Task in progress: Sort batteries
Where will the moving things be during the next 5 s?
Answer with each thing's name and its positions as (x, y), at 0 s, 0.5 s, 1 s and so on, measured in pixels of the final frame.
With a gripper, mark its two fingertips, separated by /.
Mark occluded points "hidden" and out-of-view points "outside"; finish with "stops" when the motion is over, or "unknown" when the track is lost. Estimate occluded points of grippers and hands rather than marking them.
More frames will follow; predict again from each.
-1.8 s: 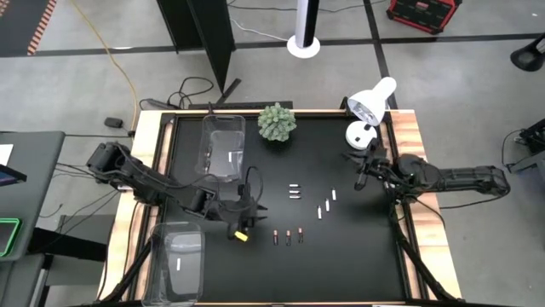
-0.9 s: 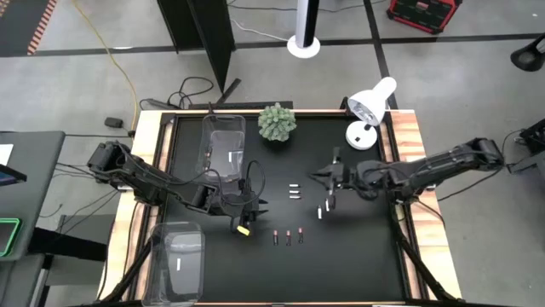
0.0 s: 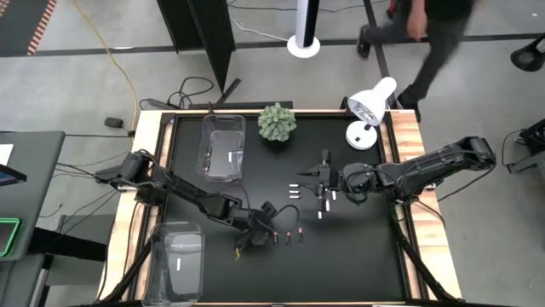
black and copper battery: (276, 237) (276, 237) (276, 237) hidden hidden (272, 211) hidden hidden hidden hidden hidden
left gripper: (271, 237)/(273, 229) (274, 240)/(276, 232) (275, 240)/(277, 234) (275, 238)/(276, 233) (274, 235)/(276, 231) (272, 219)/(274, 215) (253, 178)/(254, 174) (237, 148)/(237, 144) (231, 136)/(231, 132) (231, 136)/(231, 128) (246, 155)/(247, 147)
right gripper: (296, 173)/(296, 183) (298, 172)/(298, 183) (305, 170)/(303, 181) (310, 171)/(308, 181) (313, 174)/(312, 182) stops

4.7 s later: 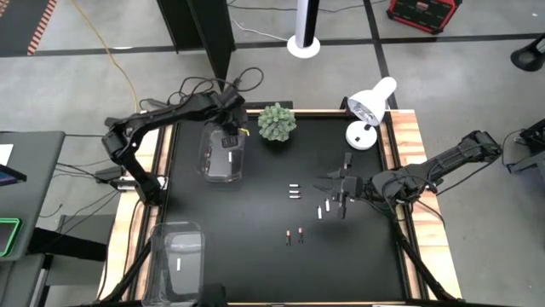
left gripper: (232, 136)/(232, 128) (255, 168)/(256, 160) (275, 215)/(278, 207) (285, 236)/(289, 228) (287, 240)/(290, 233) (287, 240)/(290, 235) (287, 240)/(290, 235) (284, 236)/(286, 231) (271, 221)/(274, 216) (258, 198)/(260, 194) (247, 175)/(249, 171)

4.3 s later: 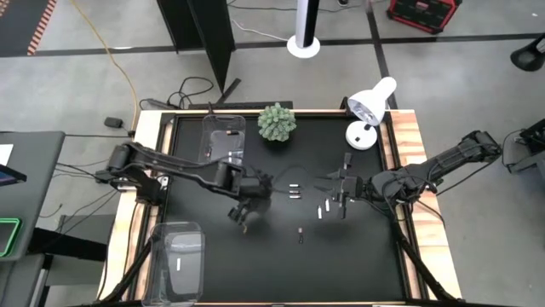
left gripper: (262, 207)/(265, 203) (252, 184)/(253, 180) (241, 162)/(242, 157) (230, 139)/(230, 135) (231, 138)/(231, 134) (232, 139)/(232, 133) (233, 139)/(233, 133) (234, 139)/(234, 131) (248, 143)/(250, 136) (272, 192)/(275, 185) (291, 227)/(295, 220)
right gripper: (315, 177)/(313, 186) (315, 177)/(313, 186) (315, 177)/(313, 186) (314, 177)/(313, 186) (314, 177)/(313, 186) (314, 177)/(313, 186) (314, 177)/(313, 186) (314, 177)/(313, 186) (314, 177)/(313, 186) (317, 181)/(316, 192) (320, 186)/(319, 197)

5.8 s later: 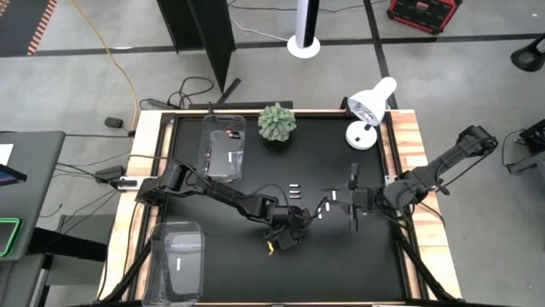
left gripper: (297, 240)/(302, 232) (298, 239)/(302, 232) (298, 239)/(302, 232) (297, 238)/(301, 233) (297, 238)/(300, 234) (295, 234)/(297, 230) (290, 228)/(293, 223) (282, 209)/(284, 205) (254, 166)/(255, 162) (238, 152)/(238, 148) (236, 151)/(234, 146)
right gripper: (321, 189)/(321, 200) (323, 195)/(325, 208) (325, 197)/(328, 211) (328, 192)/(330, 208) (330, 188)/(331, 206) (329, 190)/(330, 209) (327, 195)/(329, 213) stops

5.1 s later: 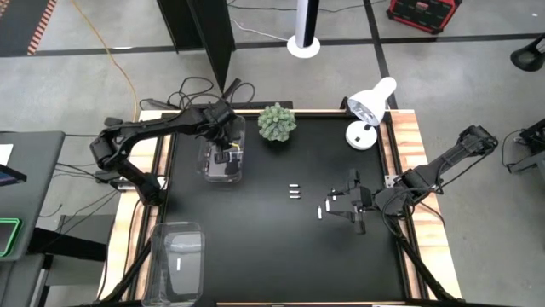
left gripper: (236, 151)/(234, 147) (236, 152)/(234, 148) (237, 153)/(233, 145) (236, 151)/(233, 142) (235, 148)/(233, 140) (235, 161)/(234, 152) (237, 196)/(236, 188) (235, 222)/(235, 215) stops
right gripper: (326, 194)/(326, 212) (326, 192)/(325, 210) (326, 192)/(325, 210) (324, 188)/(323, 206) (322, 184)/(320, 201) (316, 178)/(313, 194) (305, 174)/(301, 188) (298, 183)/(296, 196) (295, 182)/(294, 191) stops

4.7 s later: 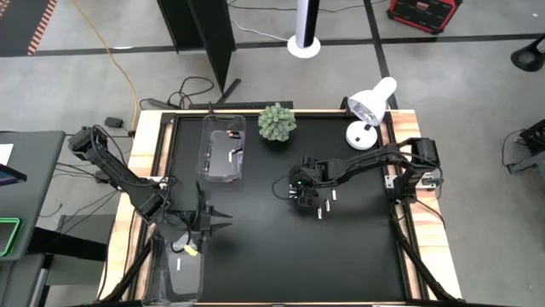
silver and black battery: (295, 185) hidden hidden hidden hidden hidden hidden hidden hidden (221, 236) (196, 244)
left gripper: (232, 224)/(233, 217) (232, 224)/(233, 217) (232, 224)/(233, 217) (233, 224)/(233, 217) (233, 223)/(234, 216) (233, 222)/(234, 215) (230, 219)/(231, 212) (223, 214)/(224, 206) (216, 209)/(217, 201) (208, 203)/(208, 196) (198, 199)/(199, 192)
right gripper: (295, 182)/(294, 189) (295, 182)/(294, 189) (295, 183)/(294, 188) (293, 184)/(293, 188) (287, 185)/(286, 189) (280, 186)/(280, 190) (270, 192)/(270, 196) (255, 205)/(256, 209) (240, 218)/(241, 222) (218, 234)/(219, 238) (193, 243)/(194, 247)

